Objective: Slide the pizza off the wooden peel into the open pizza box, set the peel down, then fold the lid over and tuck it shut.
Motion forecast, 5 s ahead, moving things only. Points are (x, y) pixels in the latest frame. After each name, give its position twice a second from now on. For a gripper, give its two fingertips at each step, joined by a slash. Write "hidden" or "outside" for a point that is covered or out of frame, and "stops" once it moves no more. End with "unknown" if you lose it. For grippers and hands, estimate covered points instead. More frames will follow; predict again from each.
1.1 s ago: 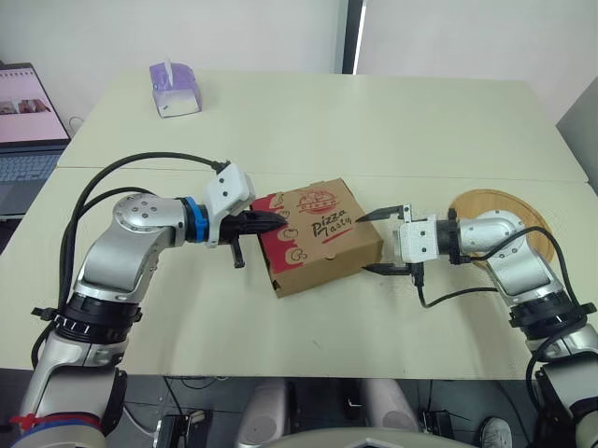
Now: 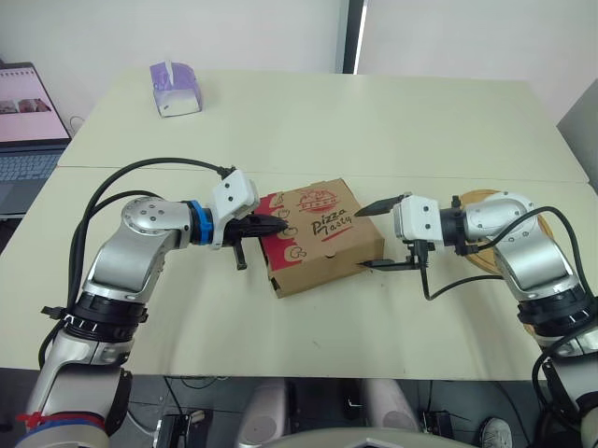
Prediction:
cardboard pizza box: (318, 235) (317, 234) (317, 233) (317, 233) (317, 233) (317, 233) (318, 233) (324, 237) (336, 245) stops
left gripper: (288, 223)/(287, 227) (287, 223)/(287, 227) (287, 228)/(288, 232) (287, 235)/(289, 239) (287, 238)/(290, 242) (273, 239)/(277, 243) (257, 239)/(260, 243) (258, 240)/(261, 243) (281, 239)/(283, 243) (270, 233)/(275, 239) (215, 207)/(228, 223)
right gripper: (354, 215)/(357, 263) (351, 208)/(353, 256) (352, 206)/(351, 253) (354, 216)/(353, 252) (358, 231)/(357, 240) (363, 228)/(362, 231) (369, 220)/(368, 223) (377, 228)/(377, 232) (390, 253)/(390, 258) (405, 238)/(403, 246) (449, 193)/(437, 217)

